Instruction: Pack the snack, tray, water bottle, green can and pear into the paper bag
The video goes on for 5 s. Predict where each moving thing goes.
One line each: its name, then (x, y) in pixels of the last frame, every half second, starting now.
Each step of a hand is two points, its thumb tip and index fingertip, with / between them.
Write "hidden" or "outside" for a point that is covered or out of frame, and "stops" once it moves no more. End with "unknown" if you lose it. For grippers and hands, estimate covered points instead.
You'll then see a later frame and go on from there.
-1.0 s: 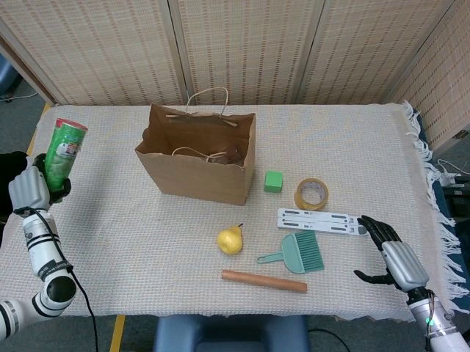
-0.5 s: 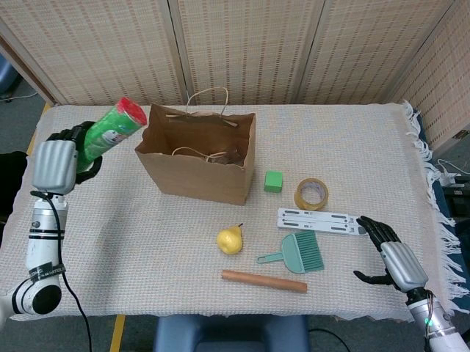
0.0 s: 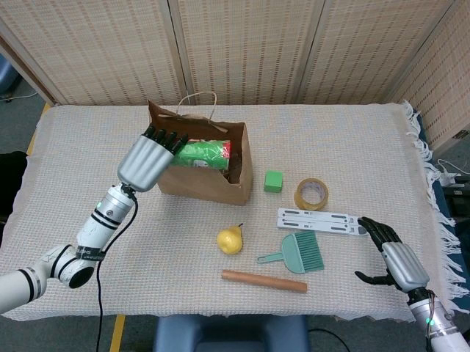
green can with red lid: (193, 154) (207, 147) (209, 139) hidden hidden hidden hidden hidden hidden hidden hidden
left robot hand: (178, 162)/(187, 136) (198, 160)/(213, 137) (206, 155)/(222, 131) (187, 158)/(203, 124) (117, 173)/(132, 136) (104, 228)/(120, 194) (153, 267)/(181, 239) (191, 269)/(221, 247) (209, 259)/(238, 233) (220, 264)/(249, 238) (222, 263)/(250, 236)
right robot hand: (355, 273)/(358, 220) (357, 273)/(359, 221) (356, 274)/(358, 221) (358, 274)/(360, 221) (358, 274)/(360, 221) (358, 275)/(360, 222) (358, 276)/(360, 224) (355, 264)/(365, 210) (354, 267)/(363, 213) stops

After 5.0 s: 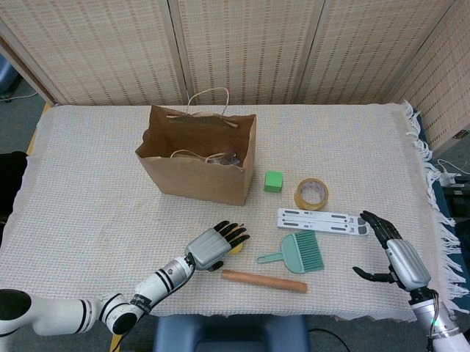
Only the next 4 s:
yellow pear: (231, 241) (233, 240) (215, 234) (156, 197) (93, 156) (156, 141) (209, 137) (232, 143) (237, 166)
left robot hand: (222, 263)/(250, 236) (228, 260)/(249, 239) (213, 248)/(228, 230) (157, 210)/(167, 188) (99, 168)/(99, 139) (163, 153)/(162, 122) (206, 161)/(206, 126) (188, 170)/(186, 126) (154, 169)/(148, 125)

